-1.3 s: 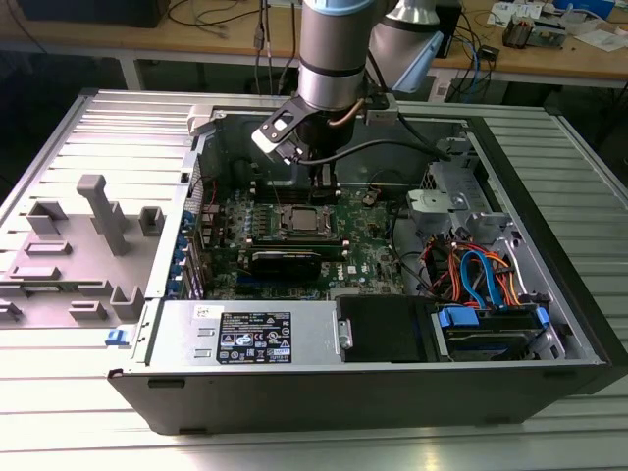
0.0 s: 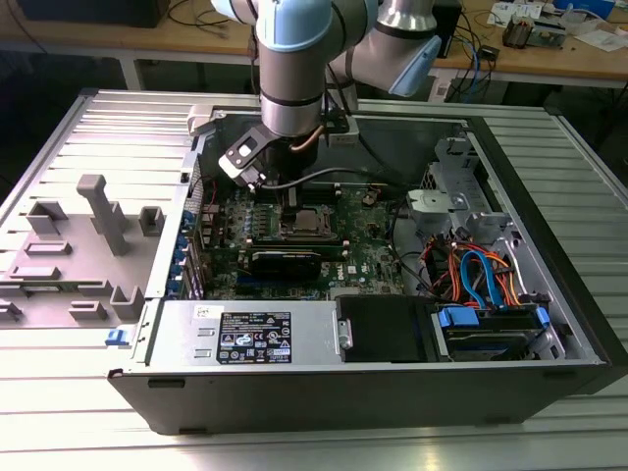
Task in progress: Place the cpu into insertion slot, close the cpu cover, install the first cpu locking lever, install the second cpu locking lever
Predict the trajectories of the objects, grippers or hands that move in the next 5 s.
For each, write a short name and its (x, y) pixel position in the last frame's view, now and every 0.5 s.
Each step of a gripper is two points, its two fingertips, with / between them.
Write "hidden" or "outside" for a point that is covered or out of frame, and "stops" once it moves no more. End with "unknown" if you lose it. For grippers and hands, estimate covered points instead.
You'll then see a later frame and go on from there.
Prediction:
gripper: (289, 220)/(289, 220) (289, 219)/(289, 219) (293, 218)/(293, 218) (301, 219)/(301, 218) (302, 219)/(302, 218) (302, 219)/(302, 218) (302, 218)/(302, 218) (302, 215)/(302, 215) (303, 209)/(303, 208) (303, 202)/(303, 202) (303, 195)/(303, 195)

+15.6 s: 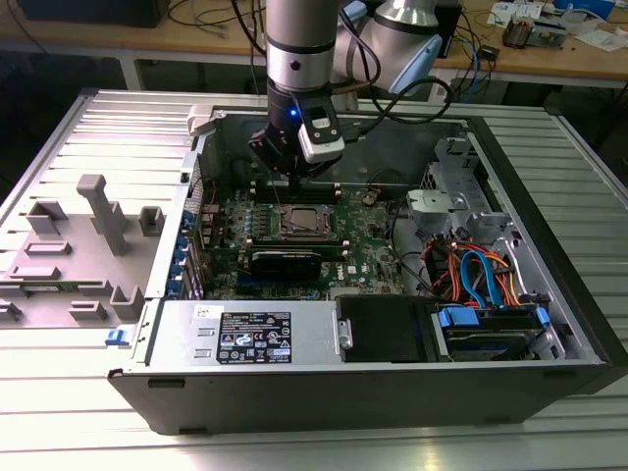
gripper: (295, 193)/(294, 193) (295, 193)/(294, 193) (292, 193)/(292, 193) (290, 193)/(290, 193) (291, 194)/(290, 194) (291, 194)/(290, 194) (283, 194)/(283, 194) (273, 194)/(273, 194) (265, 195)/(265, 195) stops

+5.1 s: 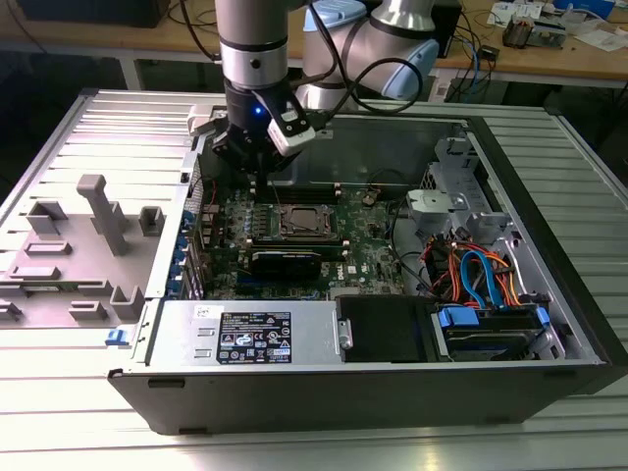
thin metal locking lever: (276, 190) (276, 190) (276, 190) (276, 190) (276, 190) (276, 190) (278, 190) (281, 188) (287, 191) (294, 194) (298, 195)
gripper: (263, 190)/(263, 190) (263, 186)/(263, 186) (264, 184)/(263, 184) (267, 184)/(267, 184) (267, 184)/(266, 184) (261, 183)/(260, 183) (266, 181)/(266, 181) (274, 181)/(274, 181) (284, 182)/(284, 182) stops

